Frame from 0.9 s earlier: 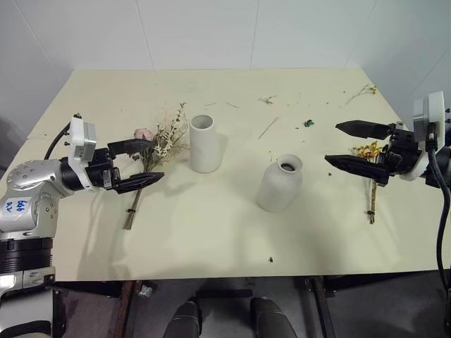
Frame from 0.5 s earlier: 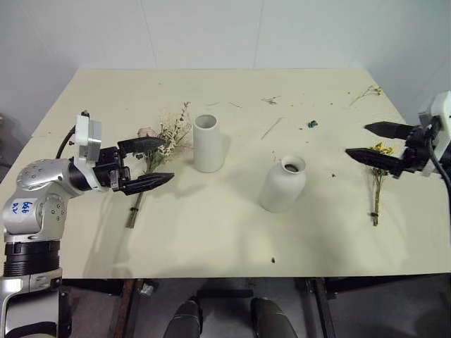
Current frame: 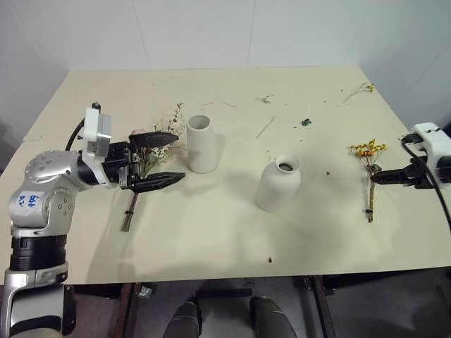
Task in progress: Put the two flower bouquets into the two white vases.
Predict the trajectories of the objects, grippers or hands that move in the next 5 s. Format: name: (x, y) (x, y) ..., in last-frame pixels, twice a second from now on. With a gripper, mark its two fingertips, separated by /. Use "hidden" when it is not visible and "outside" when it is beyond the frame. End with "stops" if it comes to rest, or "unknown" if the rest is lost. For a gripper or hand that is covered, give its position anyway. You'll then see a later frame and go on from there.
yellow flower bouquet: (371, 175) (371, 175) (364, 161) (365, 46) (325, 56) (313, 83) (300, 119) (295, 135) stops
pink rose bouquet: (156, 157) (156, 157) (156, 157) (156, 157) (156, 157) (156, 157) (156, 157) (156, 157) (159, 157) (160, 155) (152, 101)
left gripper: (179, 137)/(185, 175) (168, 145)/(177, 182) (176, 139)/(184, 177) (185, 131)/(194, 162) (183, 129)/(192, 160) (179, 126)/(190, 157) (160, 124)/(173, 153) (140, 158)/(157, 176) (145, 177)/(162, 187) (152, 177)/(158, 181) (148, 133)/(152, 136)
right gripper: (373, 176)/(371, 179) (371, 157)/(357, 194) (372, 176)/(370, 179) (354, 73)/(348, 77) (307, 104)/(302, 108) (302, 128)/(297, 133) (334, 124)/(315, 141) (348, 125)/(332, 155) (337, 138)/(329, 175) (333, 144)/(325, 180) (336, 144)/(327, 178)

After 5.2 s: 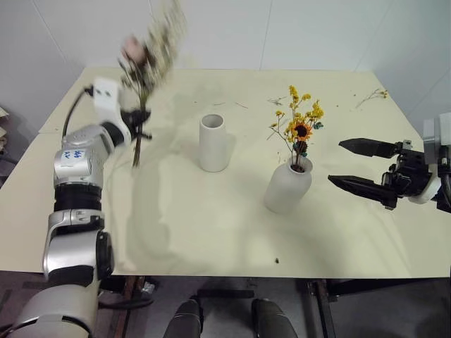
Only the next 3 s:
pink rose bouquet: (148, 75) (164, 39) (193, 32) (208, 42) (216, 63) (211, 69) (204, 70)
left gripper: (147, 111)/(150, 113) (172, 63)/(176, 64) (202, 47)/(207, 48) (209, 58)/(221, 63) (199, 88)/(225, 99) (172, 113)/(191, 140) (153, 139)/(166, 170)
right gripper: (338, 144)/(328, 177) (340, 145)/(327, 177) (342, 145)/(327, 177) (344, 144)/(326, 176) (345, 142)/(326, 173) (346, 139)/(328, 170) (346, 136)/(331, 168)

